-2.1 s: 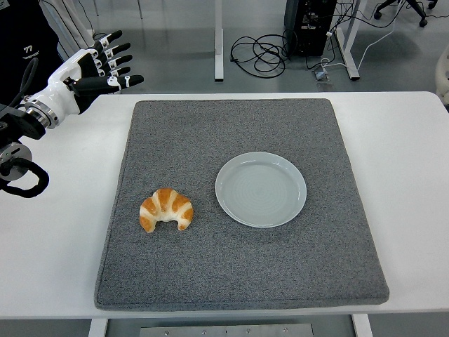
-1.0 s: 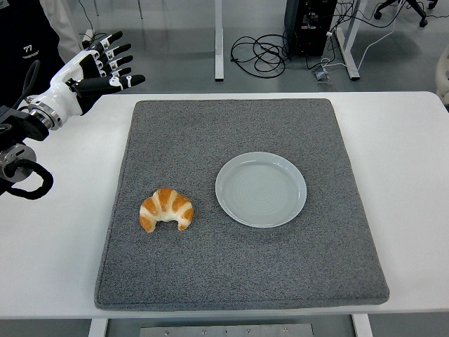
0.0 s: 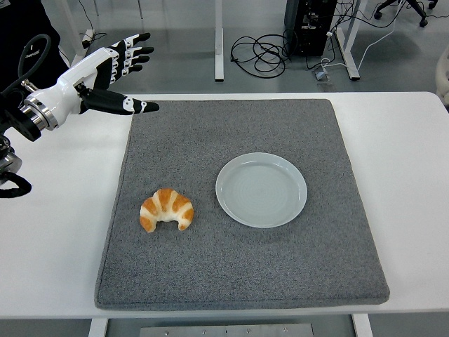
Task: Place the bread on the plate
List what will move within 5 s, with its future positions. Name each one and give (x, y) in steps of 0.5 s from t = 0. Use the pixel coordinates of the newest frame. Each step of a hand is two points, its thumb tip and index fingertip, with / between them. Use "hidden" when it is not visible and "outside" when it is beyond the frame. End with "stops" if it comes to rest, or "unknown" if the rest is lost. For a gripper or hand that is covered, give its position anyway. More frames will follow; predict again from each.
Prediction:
golden croissant: (166, 209) (166, 209) (166, 209) (166, 209) (166, 209) (166, 209) (166, 209) (166, 208) (162, 206) (157, 190) (175, 139)
black and white robot hand: (159, 107)/(149, 35) (138, 138)/(151, 60) (139, 188)/(175, 120) (143, 212)/(181, 149) (160, 223)/(192, 161) (162, 230)/(192, 168) (163, 227)/(189, 167) (166, 221)/(188, 182) (162, 216)/(178, 195) (157, 200)/(172, 178) (176, 150)/(191, 128)

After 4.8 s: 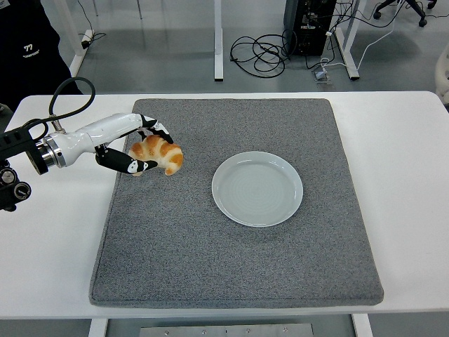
golden croissant: (156, 154) (211, 112) (238, 122) (251, 150) (261, 169) (263, 182) (262, 187) stops
black and white robot hand: (157, 164)/(172, 143) (212, 123)/(229, 99) (237, 133)/(256, 111) (251, 158)/(269, 140) (261, 178)/(277, 159) (263, 190)/(278, 172) (262, 195)/(279, 173) (262, 200)/(284, 161) (259, 198)/(283, 147) (248, 153)/(263, 91) (226, 102)/(227, 37)

